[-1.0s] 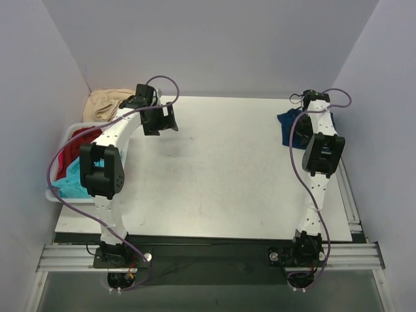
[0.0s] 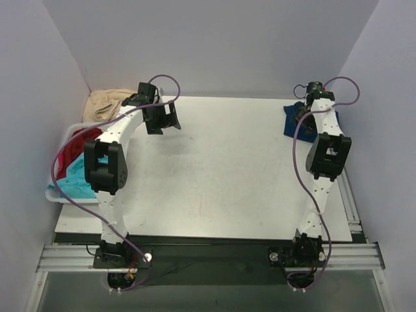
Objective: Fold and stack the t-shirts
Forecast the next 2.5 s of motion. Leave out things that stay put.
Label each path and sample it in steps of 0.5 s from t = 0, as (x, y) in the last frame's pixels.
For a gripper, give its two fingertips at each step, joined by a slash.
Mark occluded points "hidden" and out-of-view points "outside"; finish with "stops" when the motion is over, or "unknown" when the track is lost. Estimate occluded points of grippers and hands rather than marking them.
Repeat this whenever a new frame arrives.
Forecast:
robot's right gripper: (297, 127)/(306, 133) (311, 134)/(320, 141) (311, 135)/(319, 142) (309, 129)/(316, 137) (305, 123)/(315, 131) (278, 108)/(301, 114)

